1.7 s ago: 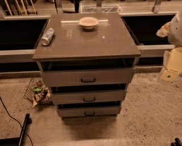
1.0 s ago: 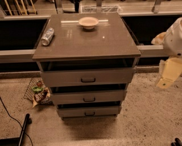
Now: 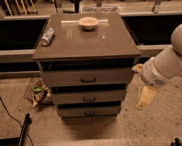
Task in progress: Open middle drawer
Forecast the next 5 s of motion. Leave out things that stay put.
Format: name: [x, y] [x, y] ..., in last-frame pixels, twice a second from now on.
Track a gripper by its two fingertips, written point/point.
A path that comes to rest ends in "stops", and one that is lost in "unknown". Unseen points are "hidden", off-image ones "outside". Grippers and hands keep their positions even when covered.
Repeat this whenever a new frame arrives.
robot gripper: [133, 69]/[137, 109] [125, 74]/[130, 112] [118, 79]/[123, 114] [113, 83]/[117, 116] [111, 84]/[116, 116] [113, 89]/[117, 118] [110, 89]/[115, 117] [107, 88]/[113, 113] [105, 88]/[111, 112] [104, 88]/[110, 111] [104, 88]/[108, 109]

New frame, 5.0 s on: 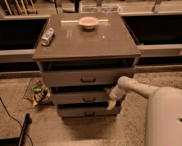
gray drawer with black handle: [88, 94] [88, 95] [88, 97] [89, 99] [89, 99] [89, 99] [89, 99] [89, 99] [89, 100] [89, 103] [89, 106]
robot gripper: [104, 88]/[108, 109] [104, 91]/[106, 106] [103, 93]/[104, 102] [103, 97]/[105, 105] [103, 97]/[104, 105] [102, 96]/[105, 107] [100, 94]/[107, 113] [99, 94]/[108, 118] [98, 99]/[106, 119] [99, 106]/[104, 119] [99, 111]/[103, 119]

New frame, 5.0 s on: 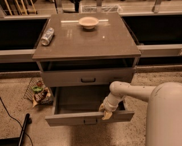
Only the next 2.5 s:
robot gripper: [99, 111]/[103, 119] [99, 113]/[102, 121] [99, 114]/[102, 123] stops

